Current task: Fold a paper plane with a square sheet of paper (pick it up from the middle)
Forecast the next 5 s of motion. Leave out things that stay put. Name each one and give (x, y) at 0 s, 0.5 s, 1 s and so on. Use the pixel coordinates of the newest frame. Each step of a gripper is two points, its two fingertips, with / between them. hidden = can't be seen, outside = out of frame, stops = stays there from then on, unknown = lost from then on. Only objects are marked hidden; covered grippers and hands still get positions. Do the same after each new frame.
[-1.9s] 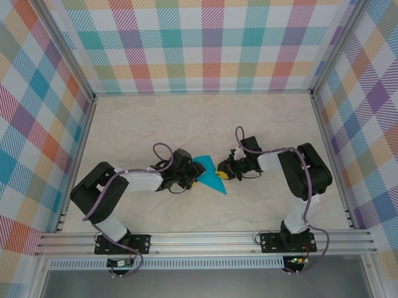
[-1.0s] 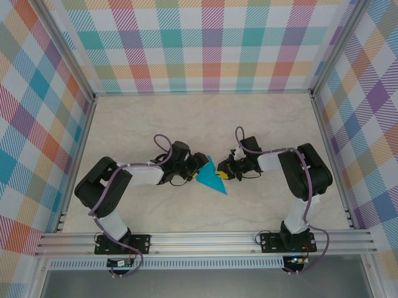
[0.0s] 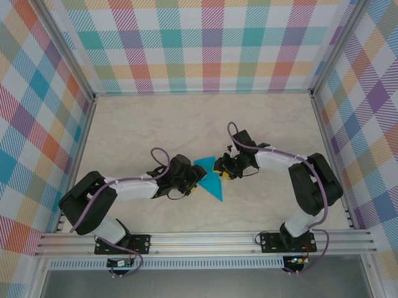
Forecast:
robot's left gripper: (196, 185)/(205, 175) (192, 181)/(201, 171) (194, 182)/(203, 172) (195, 181)/(205, 171) (195, 179)/(204, 169) (198, 177)/(207, 167) (199, 171)/(204, 165) (202, 166)/(203, 166) (196, 167)/(196, 166) stops
robot's right gripper: (214, 171)/(220, 175) (214, 174)/(216, 175) (217, 181)/(218, 182) (219, 182)/(220, 183) (219, 182)/(220, 183) (219, 182)/(220, 183) (219, 182)/(220, 183) (218, 178)/(222, 181) (218, 168)/(228, 170) (200, 189)/(210, 184) (202, 189)/(208, 185)

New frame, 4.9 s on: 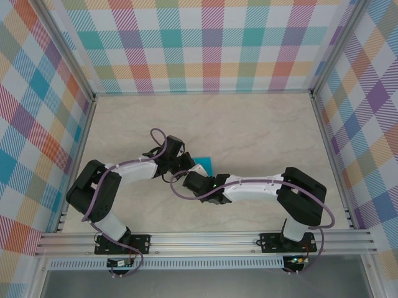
folded turquoise paper: (204, 176) (203, 176) (203, 176) (202, 176) (201, 177) (201, 177) (200, 178) (199, 179) stops
robot's left gripper: (194, 167)/(195, 167) (194, 168)/(194, 168) (194, 168)/(194, 168) (194, 168)/(194, 168) (184, 170)/(194, 162) (178, 167)/(190, 158) (180, 169)/(192, 160) (186, 169)/(194, 164) (185, 171)/(188, 169) (174, 168)/(185, 161) (169, 173)/(179, 165)
robot's right gripper: (201, 189)/(208, 184) (206, 188)/(211, 185) (205, 190)/(209, 187) (207, 189)/(210, 187) (209, 189)/(210, 189) (205, 190)/(205, 190) (206, 191)/(206, 191) (206, 191)/(206, 191) (207, 191)/(207, 191) (204, 193)/(204, 193) (204, 195)/(204, 195)

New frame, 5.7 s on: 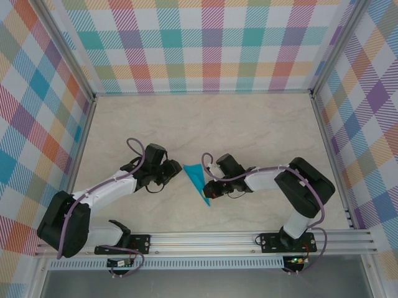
robot's left gripper: (174, 174)/(179, 169) (187, 175)/(190, 172) (190, 174)/(194, 170) (196, 176)/(199, 172) (200, 177)/(204, 174) (199, 177)/(204, 173) (202, 173)/(207, 170) (204, 175)/(209, 172) (202, 171)/(208, 168) (202, 176)/(208, 173) (202, 179)/(207, 176)

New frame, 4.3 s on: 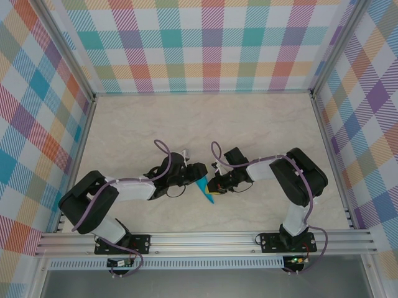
robot's right gripper: (207, 192)/(207, 192) (207, 192)/(207, 192) (208, 190)/(210, 191) (209, 193)/(210, 193) (208, 196)/(211, 196) (207, 195)/(208, 195) (208, 199)/(209, 199) (207, 203)/(208, 203) (207, 204)/(209, 204) (207, 200)/(215, 198) (204, 202)/(212, 200)

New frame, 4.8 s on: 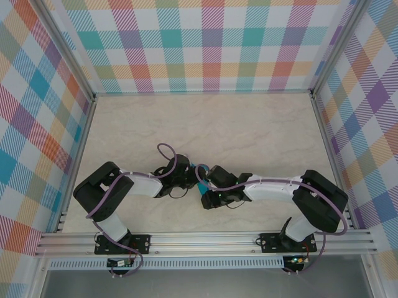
robot's right gripper: (205, 204)/(213, 201) (205, 202)/(212, 199) (211, 202)/(216, 200) (210, 204)/(218, 201) (211, 193)/(215, 195) (211, 198)/(212, 198) (211, 200)/(212, 200) (213, 200)/(216, 201) (210, 198)/(213, 199) (212, 201)/(214, 201) (212, 202)/(214, 202)

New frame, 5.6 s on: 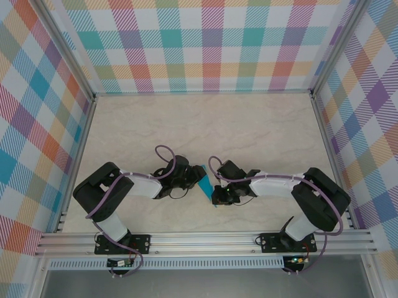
robot's right gripper: (214, 203)/(216, 203) (213, 203)/(215, 203) (209, 196)/(212, 196) (206, 200)/(207, 200) (207, 203)/(209, 204) (209, 205)/(212, 206) (213, 202)/(215, 203) (206, 196)/(208, 197) (209, 200)/(211, 201) (212, 203)/(214, 203) (215, 206)/(216, 206)

